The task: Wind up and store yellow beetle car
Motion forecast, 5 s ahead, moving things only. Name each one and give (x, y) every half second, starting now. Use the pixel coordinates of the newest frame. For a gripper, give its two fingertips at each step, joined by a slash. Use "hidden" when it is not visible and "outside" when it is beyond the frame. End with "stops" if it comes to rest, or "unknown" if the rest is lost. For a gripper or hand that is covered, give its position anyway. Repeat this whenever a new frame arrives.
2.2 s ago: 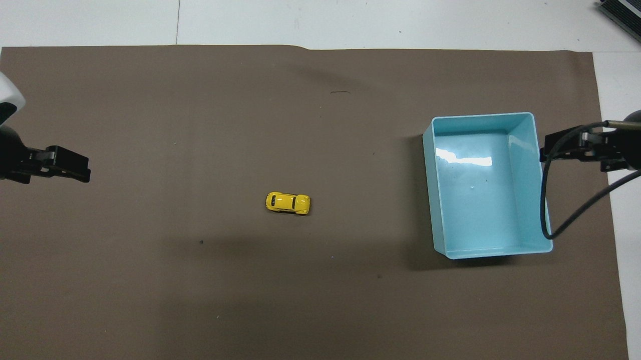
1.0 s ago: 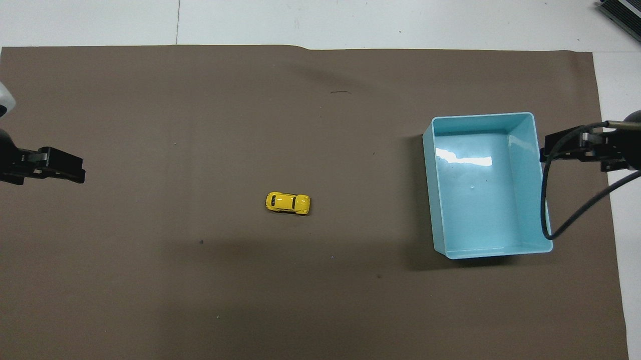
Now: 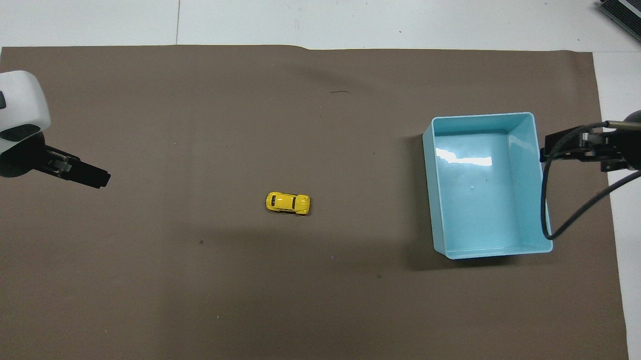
robot's left gripper: (102, 178)/(53, 160) (137, 179)/(103, 146) (181, 180)/(162, 142) (234, 183)/(225, 145) (270, 199)/(266, 162) (283, 211)/(280, 176) (288, 212)/(285, 181) (286, 209)/(284, 188) (285, 206)/(284, 189) (282, 205)/(281, 189) (271, 203)/(270, 186)

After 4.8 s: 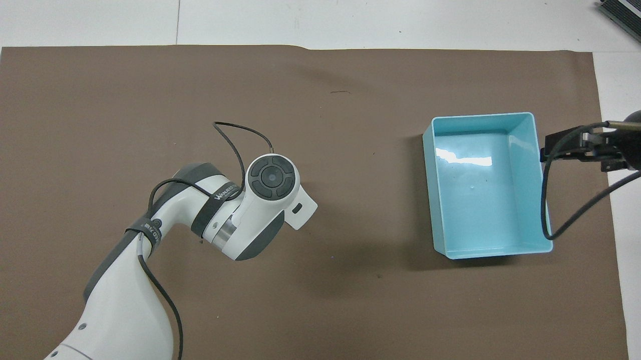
yellow beetle toy car: hidden hidden (236, 192) (220, 192) (262, 200) (391, 212) (399, 219) stops
robot's left gripper: (275, 203)/(274, 187) (258, 202)/(257, 186) (235, 202)/(234, 185) (207, 200)/(208, 181) (195, 201)/(189, 165) (173, 170)/(139, 148) (111, 150)/(63, 149) (74, 164)/(18, 163) (71, 167)/(13, 166) (78, 167)/(23, 164) (76, 167)/(21, 164)

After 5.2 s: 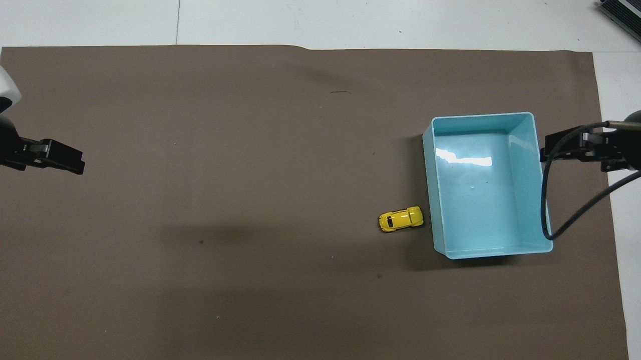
robot's right gripper: (603, 164)/(545, 155) (603, 164)/(545, 155) (608, 163)/(551, 154) (581, 150)/(530, 171) (523, 133)/(492, 176) (472, 128)/(454, 173) (423, 131)/(411, 173) (410, 144)/(406, 183) (397, 178)/(397, 215) (399, 200)/(400, 237) (400, 206)/(402, 239)

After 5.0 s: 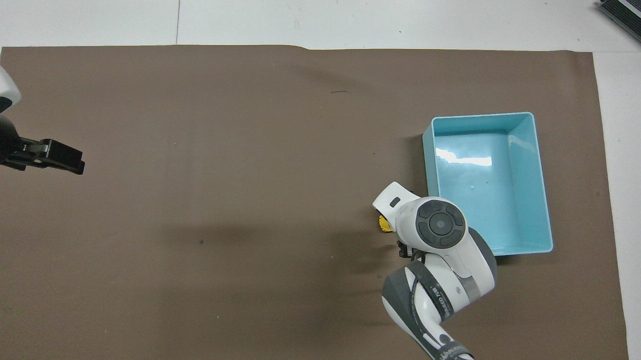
yellow beetle toy car: (401, 219) (401, 218) (402, 206) (429, 193) (483, 184) (485, 187) (476, 191) (471, 190) stops
robot's right gripper: (400, 206)/(402, 240) (398, 210)/(399, 226) (397, 197)/(398, 214) (422, 183)/(422, 202) (486, 172)/(488, 191) (481, 180)/(483, 197) (474, 182)/(475, 199) (469, 171)/(469, 198) (478, 164)/(476, 202) (518, 159)/(512, 199) (566, 145)/(536, 183)

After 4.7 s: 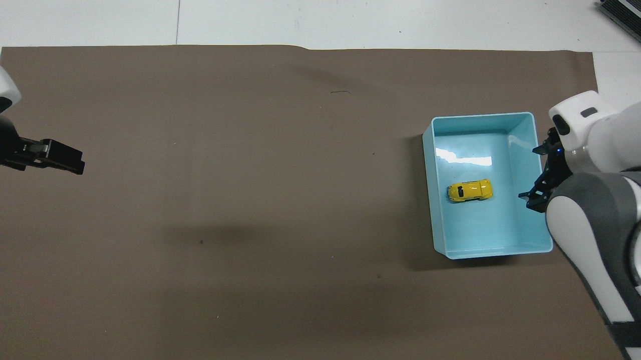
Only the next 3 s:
robot's right gripper: (539, 152)/(525, 194) (573, 145)/(535, 178) (585, 153)/(530, 168) (580, 160)/(525, 162) (582, 159)/(528, 161) (594, 159)/(540, 159) (593, 159)/(539, 159)

